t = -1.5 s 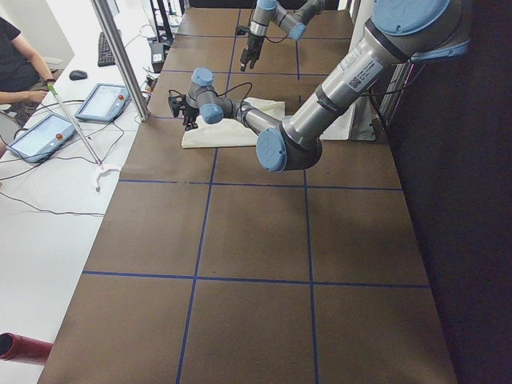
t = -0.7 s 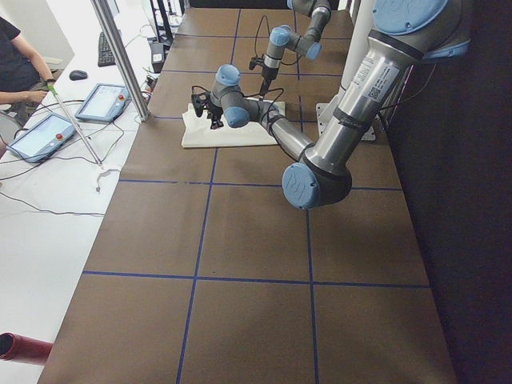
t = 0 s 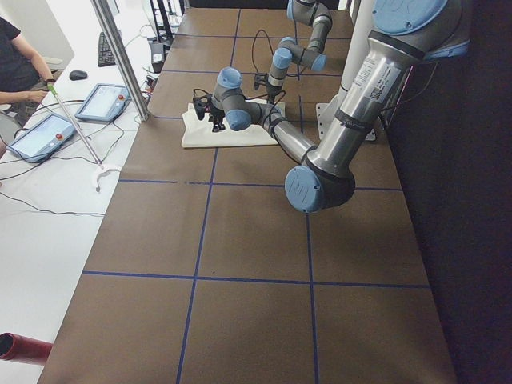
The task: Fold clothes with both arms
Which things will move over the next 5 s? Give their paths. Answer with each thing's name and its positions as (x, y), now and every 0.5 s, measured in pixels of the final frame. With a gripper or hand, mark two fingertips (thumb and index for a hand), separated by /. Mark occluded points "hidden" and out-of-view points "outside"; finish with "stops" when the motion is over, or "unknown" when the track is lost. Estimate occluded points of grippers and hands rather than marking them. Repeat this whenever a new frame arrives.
cream cloth garment: (234, 124) (234, 124) (234, 124) (234, 124) (234, 124) (234, 124) (234, 124) (234, 124) (241, 121) (248, 118) (254, 116)
robot's left gripper: (214, 132)/(211, 122) (215, 133)/(212, 123) (215, 132)/(212, 122) (215, 130)/(212, 120) (215, 130)/(212, 121) (215, 130)/(212, 120) (215, 128)/(212, 118) (217, 128)/(213, 118) (231, 124)/(226, 114) (271, 122)/(266, 113) (291, 128)/(284, 118)
robot's right gripper: (268, 114)/(269, 102) (266, 105)/(265, 92) (268, 96)/(267, 83) (269, 103)/(274, 96) (270, 106)/(276, 101) (271, 107)/(276, 102) (273, 106)/(276, 103) (276, 105)/(276, 105) (279, 97)/(279, 97) (295, 94)/(295, 94) (299, 95)/(299, 95)

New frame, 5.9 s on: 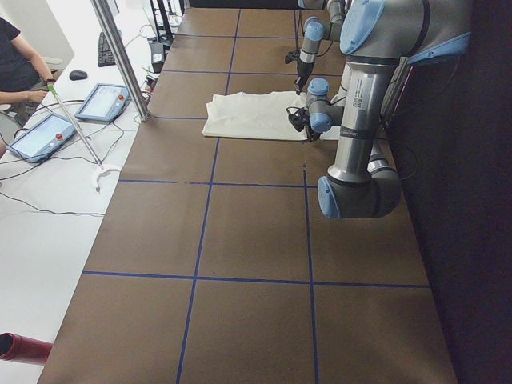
cream cloth garment: (254, 116) (254, 116) (256, 116) (260, 115) (263, 115) (259, 115) (250, 116) (244, 117) stops
robot's left gripper: (311, 140)/(302, 129) (309, 142)/(302, 132) (307, 140)/(304, 135) (305, 133)/(305, 132) (318, 117)/(318, 117) (291, 105)/(291, 104) (254, 111)/(253, 111) (233, 119)/(233, 119) (221, 126)/(221, 126) (220, 124)/(220, 123) (227, 127)/(227, 127)
robot's right gripper: (299, 95)/(299, 94) (299, 95)/(299, 95) (299, 95)/(299, 94) (299, 95)/(299, 94) (307, 91)/(307, 91) (292, 83)/(293, 83) (259, 85)/(259, 85) (240, 90)/(240, 89) (234, 93)/(234, 93) stops

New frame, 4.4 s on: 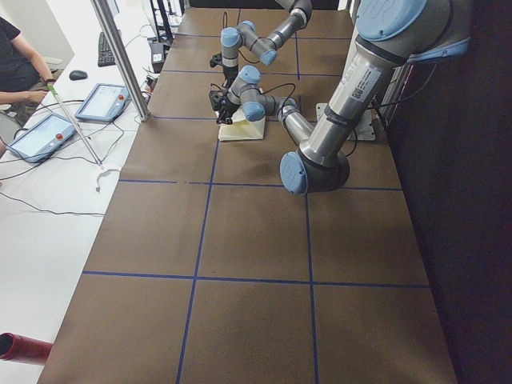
robot's left gripper: (219, 124)/(219, 123) (226, 126)/(226, 126) (225, 128)/(225, 126) (229, 126)/(228, 124) (238, 128)/(238, 128) (247, 129)/(247, 129) (251, 127)/(251, 127) (270, 119)/(270, 119) (286, 114)/(286, 114) (272, 111)/(272, 110) (264, 117)/(264, 117)
robot's right gripper: (232, 94)/(232, 94) (232, 94)/(232, 94) (232, 94)/(232, 94) (232, 94)/(232, 94) (231, 94)/(231, 94) (231, 94)/(231, 94) (231, 94)/(231, 94) (231, 95)/(231, 94) (229, 94)/(230, 93) (216, 81)/(223, 76) (214, 72)/(224, 65)

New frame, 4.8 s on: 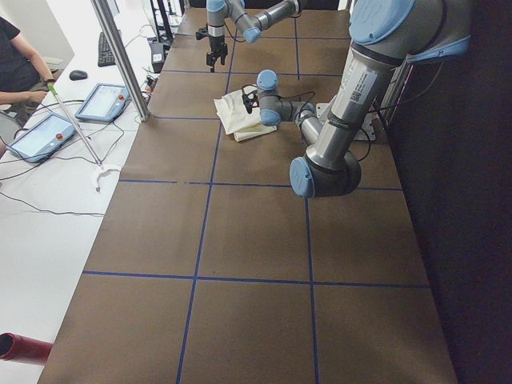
robot's left gripper: (265, 111)/(265, 111) (269, 124)/(269, 124) (278, 129)/(278, 129) (267, 128)/(267, 128) (259, 127)/(259, 126) (255, 126)/(252, 121) (253, 129)/(249, 123) (252, 130)/(248, 125) (251, 129)/(249, 127) (251, 118)/(251, 118) (250, 122)/(250, 121)
robot's right gripper: (214, 73)/(223, 66) (215, 72)/(224, 65) (215, 70)/(224, 63) (218, 54)/(227, 48) (222, 51)/(229, 45) (222, 51)/(229, 45) (223, 53)/(230, 47) stops

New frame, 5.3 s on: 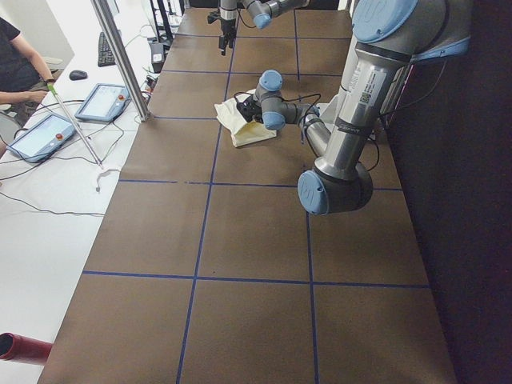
robot's left gripper: (252, 119)/(252, 119) (260, 130)/(259, 130) (260, 134)/(254, 125) (265, 125)/(257, 113) (265, 124)/(265, 123) (270, 127)/(270, 127) (280, 135)/(280, 135) (282, 140)/(282, 140) (251, 144)/(251, 144) (221, 160)/(221, 160) (205, 179)/(213, 165)
robot's right gripper: (225, 56)/(231, 49) (225, 57)/(232, 50) (225, 57)/(231, 50) (225, 57)/(232, 50) (225, 57)/(232, 50) (226, 57)/(232, 50) (226, 57)/(232, 50) (230, 52)/(236, 46) (243, 37)/(247, 30) (246, 21)/(247, 13) (247, 14)/(247, 6)

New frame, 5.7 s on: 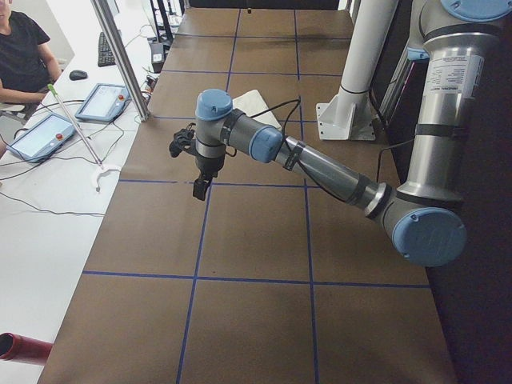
human hand on the left: (44, 94)/(45, 98) (46, 85)/(48, 89) (38, 81)/(42, 85) (42, 81)/(46, 87) (49, 83)/(53, 91) (51, 84)/(56, 92) stops
human hand on the right: (53, 80)/(58, 81) (61, 59)/(67, 65) (66, 59)/(72, 63) (66, 61)/(72, 63) (65, 62)/(71, 63) (64, 63)/(69, 64) stops
robot's left gripper: (201, 198)/(213, 177) (196, 233)/(208, 208) (196, 242)/(209, 216) (210, 249)/(222, 223) (213, 250)/(225, 223) (213, 248)/(225, 222) (213, 248)/(225, 222) (213, 249)/(225, 222) (214, 251)/(225, 224) (214, 258)/(225, 230) (217, 263)/(224, 235)

